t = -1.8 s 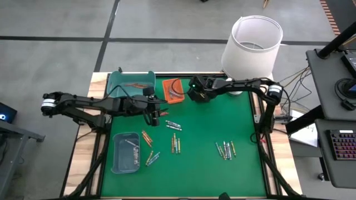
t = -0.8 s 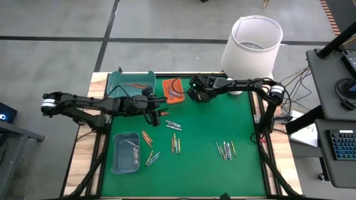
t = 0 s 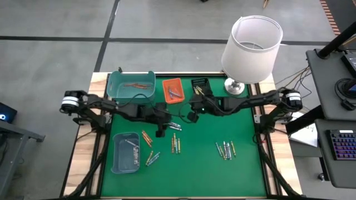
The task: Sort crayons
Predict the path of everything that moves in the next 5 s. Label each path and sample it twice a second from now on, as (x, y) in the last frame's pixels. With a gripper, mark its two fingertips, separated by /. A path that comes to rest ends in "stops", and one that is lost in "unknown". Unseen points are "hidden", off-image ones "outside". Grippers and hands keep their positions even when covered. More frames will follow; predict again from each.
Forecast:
orange crayon: (147, 142) (147, 142) (147, 142) (147, 142) (147, 142) (147, 142) (147, 142) (144, 145) (141, 148) hidden hidden
robot's left gripper: (172, 120)/(172, 125) (158, 130)/(157, 135) (151, 132)/(149, 138) (151, 133)/(150, 138) (151, 129)/(150, 134) (149, 129)/(147, 134) (149, 130)/(147, 135) (148, 130)/(145, 135) (147, 129)/(145, 134) (150, 144)/(148, 147) (151, 153)/(151, 154)

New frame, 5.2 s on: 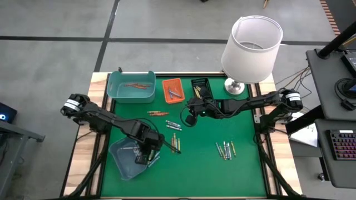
translucent blue bin: (128, 158) (126, 159) (119, 162) (119, 162) (120, 161) (121, 161) (128, 162) (125, 164) (123, 165) (120, 166) (117, 166)
robot's left gripper: (149, 154)/(149, 154) (145, 159)/(145, 159) (136, 166)/(136, 167) (148, 147)/(148, 147) (149, 134)/(149, 135) (149, 131)/(147, 135) (148, 129)/(146, 133) (151, 137)/(150, 140) (145, 158)/(145, 158) (132, 164)/(132, 164) (147, 141)/(147, 141)

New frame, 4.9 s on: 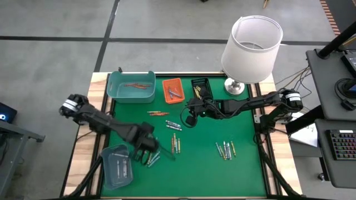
orange crayon: hidden (147, 134) (147, 134) hidden hidden hidden hidden (131, 87) (129, 88) (128, 88) hidden
robot's left gripper: (145, 145)/(145, 145) (147, 131)/(147, 131) (147, 131)/(145, 135) (147, 132)/(147, 132) (148, 121)/(148, 121) (136, 86)/(136, 86) (133, 85)/(133, 85) (133, 84)/(133, 84) (132, 83)/(133, 84) (135, 79)/(136, 80) (156, 77)/(157, 79)
robot's right gripper: (185, 105)/(186, 103) (185, 105)/(186, 103) (185, 105)/(186, 103) (186, 105)/(186, 103) (186, 104)/(186, 102) (183, 83)/(184, 81) (184, 81)/(185, 79) (187, 84)/(188, 82) (187, 84)/(187, 82) (188, 87)/(189, 85) (189, 107)/(189, 106)

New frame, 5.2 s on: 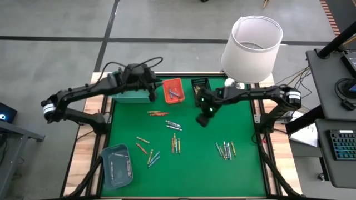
yellow crayon: (233, 148) (233, 148) (233, 148) (233, 148) (235, 148) (240, 145) hidden hidden hidden (202, 89) (202, 89)
robot's left gripper: (162, 81)/(163, 83) (170, 92)/(171, 95) (172, 101)/(172, 104) (172, 103)/(173, 105) (173, 102)/(173, 105) stops
robot's right gripper: (199, 123)/(200, 122) (229, 142)/(230, 141) (239, 146)/(239, 146) (232, 146)/(235, 143) (233, 144)/(235, 142) (236, 142)/(236, 142) (229, 129)/(229, 129) (191, 101)/(191, 101) (201, 82)/(201, 82) stops

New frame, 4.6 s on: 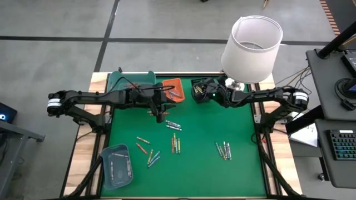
robot's left gripper: (176, 103)/(176, 105) (175, 103)/(176, 105) (173, 105)/(173, 108) (162, 112)/(163, 114) (151, 127)/(151, 129) (148, 135)/(148, 138) (148, 137)/(148, 143) (148, 138)/(147, 144) (147, 137)/(147, 141) (149, 136)/(149, 136) (169, 120)/(169, 120)
robot's right gripper: (201, 83)/(201, 83) (202, 84)/(203, 83) (193, 85)/(197, 82) (194, 101)/(196, 96) (193, 107)/(195, 102) (193, 107)/(195, 102) (192, 107)/(194, 102) (192, 107)/(194, 102) (192, 107)/(194, 102) (193, 108)/(195, 103) (180, 113)/(181, 107)

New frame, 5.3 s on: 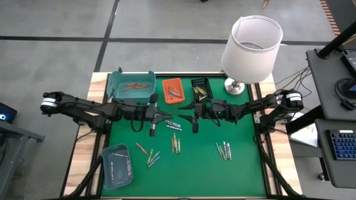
pale yellow crayon: (172, 116) (178, 114) hidden hidden hidden hidden hidden (202, 99) stops
robot's left gripper: (173, 116)/(173, 116) (180, 112)/(180, 112) (178, 109)/(178, 112) (168, 97)/(170, 102) (166, 98)/(168, 104) (165, 102)/(166, 107) (162, 111)/(163, 116) (156, 125)/(156, 130) (154, 131)/(154, 136) (148, 139)/(148, 143) (145, 145)/(143, 149)
robot's right gripper: (177, 115)/(178, 109) (176, 116)/(176, 110) (176, 110)/(176, 109) (203, 88)/(203, 88) (200, 90)/(203, 88) (197, 90)/(200, 88) (191, 110)/(192, 107) (190, 119)/(191, 115) (200, 122)/(201, 118) stops

